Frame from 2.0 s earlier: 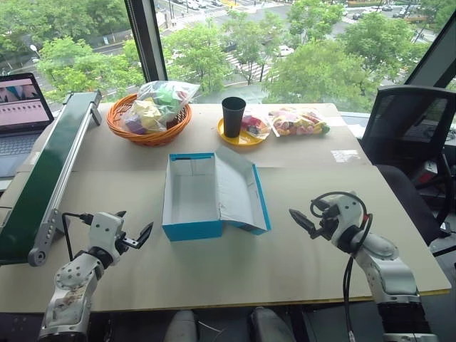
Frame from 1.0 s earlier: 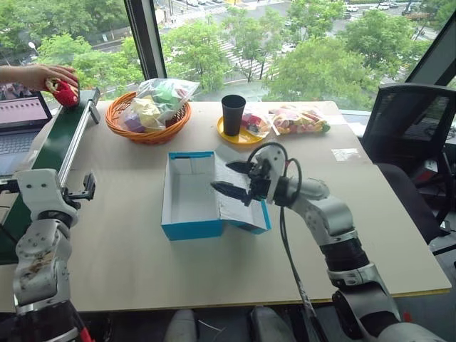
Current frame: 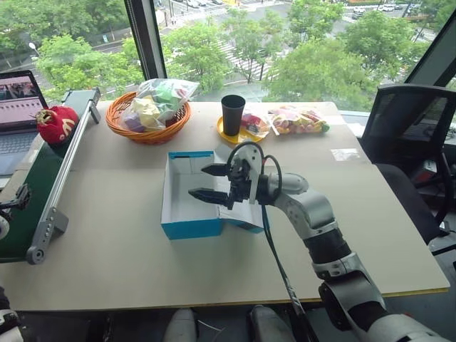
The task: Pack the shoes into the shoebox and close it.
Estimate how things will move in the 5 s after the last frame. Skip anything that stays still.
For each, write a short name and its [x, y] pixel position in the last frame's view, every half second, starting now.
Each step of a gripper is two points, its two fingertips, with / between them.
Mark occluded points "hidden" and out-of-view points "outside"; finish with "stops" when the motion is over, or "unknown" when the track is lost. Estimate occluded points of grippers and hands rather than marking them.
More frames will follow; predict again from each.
red shoe with yellow laces: [58, 125] [44, 148] [55, 154] [101, 134] [173, 135] [199, 150] [213, 156] [221, 150] [215, 144] [208, 138] [195, 154]
left gripper: [27, 184]/[0, 188] [38, 190]/[3, 196] [59, 182]/[25, 183] [110, 156]/[82, 148] [182, 157]/[162, 142] [206, 171]/[186, 154] [220, 176]/[200, 161] [224, 176]/[204, 159] [210, 182]/[190, 162] [196, 188]/[176, 165] [167, 198]/[147, 173]
right gripper: [188, 192]/[201, 169] [191, 197]/[204, 175] [194, 193]/[208, 174] [197, 175]/[213, 164] [213, 160]/[224, 158] [237, 153]/[247, 153] [243, 156]/[253, 153] [231, 157]/[241, 152] [227, 143]/[237, 139] [223, 129]/[232, 127] [204, 140]/[215, 140]

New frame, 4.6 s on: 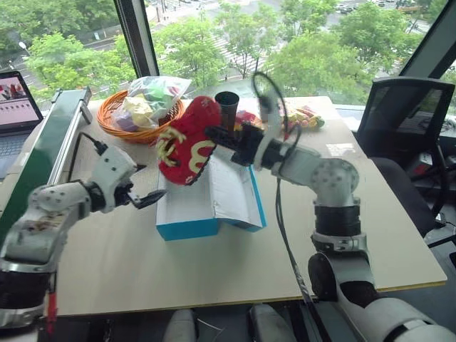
red shoe with yellow laces: [188, 141] [197, 157] [205, 173] [212, 186] stops
red shoe with yellow laces: hidden hidden hidden hidden [60, 101] [50, 119] [39, 141] [27, 165] [16, 189] [43, 118] [200, 94]
blue shoebox with hinged lid: [213, 194] [217, 192] [220, 189] stops
left gripper: [167, 191]/[147, 165] [167, 200]/[147, 175] [168, 210]/[147, 185] [155, 214]/[131, 193] [90, 196]/[54, 192] [41, 181]/[6, 183] [30, 168]/[0, 173] [28, 177]/[1, 179] [16, 186]/[2, 187] [43, 121]/[25, 118] [195, 98]/[179, 93]
right gripper: [205, 131]/[215, 129] [204, 143]/[215, 142] [203, 155]/[214, 155] [203, 165]/[216, 164] [206, 176]/[220, 159] [196, 204]/[210, 182] [195, 204]/[209, 182] [198, 209]/[212, 185] [203, 210]/[216, 185] [206, 200]/[220, 178] [225, 139]/[235, 136]

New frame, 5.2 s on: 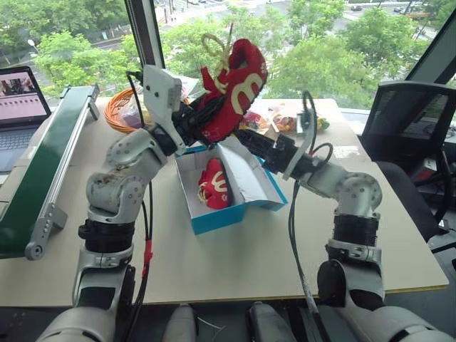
red shoe with yellow laces: [212, 186] [212, 186] [212, 186] [212, 186] [212, 186] [212, 186] [215, 187] [223, 186] [223, 184] stops
red shoe with yellow laces: [232, 93] [245, 91] [250, 96] [262, 100] [253, 117] [220, 162] [203, 188] [218, 183] [224, 176] [222, 177] [223, 180]
blue shoebox with hinged lid: [223, 187] [223, 187] [223, 187] [223, 187] [223, 187] [223, 187] [225, 187] [233, 183] stops
left gripper: [225, 98]/[210, 93] [238, 97]/[222, 92] [243, 102]/[227, 97] [251, 107]/[236, 103] [230, 134]/[212, 124] [192, 187]/[173, 171] [176, 210]/[156, 195] [177, 206]/[158, 192] [181, 201]/[162, 186] stops
right gripper: [234, 131]/[243, 130] [250, 127]/[256, 135] [251, 127]/[258, 135] [253, 108]/[260, 116] [243, 115]/[252, 118] [214, 162]/[224, 156] [197, 193]/[207, 181] [208, 187]/[218, 175] [213, 174]/[223, 165] [211, 176]/[222, 167] [214, 183]/[225, 174]

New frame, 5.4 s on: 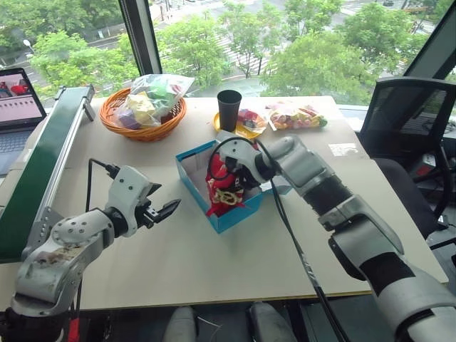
red shoe with yellow laces: [224, 183] [212, 178] [201, 171] [201, 171] [201, 174] [202, 177] [203, 176] [203, 175] [203, 175] [203, 175] hidden
blue shoebox with hinged lid: [231, 182] [231, 182] [231, 182] [231, 182] [231, 182] [231, 182] [231, 182] [231, 182] [231, 182] [228, 173] [217, 182]
left gripper: [181, 199]/[162, 185] [183, 200]/[163, 185] [184, 199]/[165, 184] [174, 195]/[154, 180] [158, 189]/[137, 173] [165, 189]/[144, 173] [178, 184]/[160, 166] [188, 181]/[174, 160] [193, 182]/[184, 158] [169, 192]/[158, 170] [155, 197]/[143, 176]
right gripper: [216, 190]/[227, 179] [210, 178]/[224, 165] [206, 161]/[222, 144] [202, 155]/[207, 138] [210, 183]/[202, 166] [211, 208]/[202, 190] [239, 180]/[245, 169] [265, 181]/[278, 178] [276, 202]/[286, 201] [268, 178]/[276, 176] [234, 175]/[243, 173]

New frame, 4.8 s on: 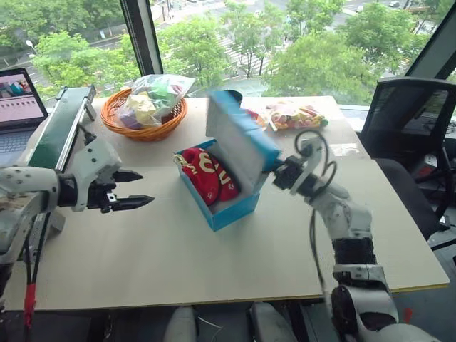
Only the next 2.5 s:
blue shoebox with hinged lid: [226, 168] [216, 185] stops
left gripper: [155, 198]/[143, 177] [154, 201]/[141, 180] [152, 209]/[138, 187] [166, 212]/[152, 192] [179, 213]/[165, 197] [170, 232]/[151, 225]
right gripper: [262, 164]/[271, 161] [219, 177]/[229, 174] [201, 179]/[209, 173] [216, 183]/[225, 175] [260, 187]/[273, 175] [290, 225]/[311, 219]

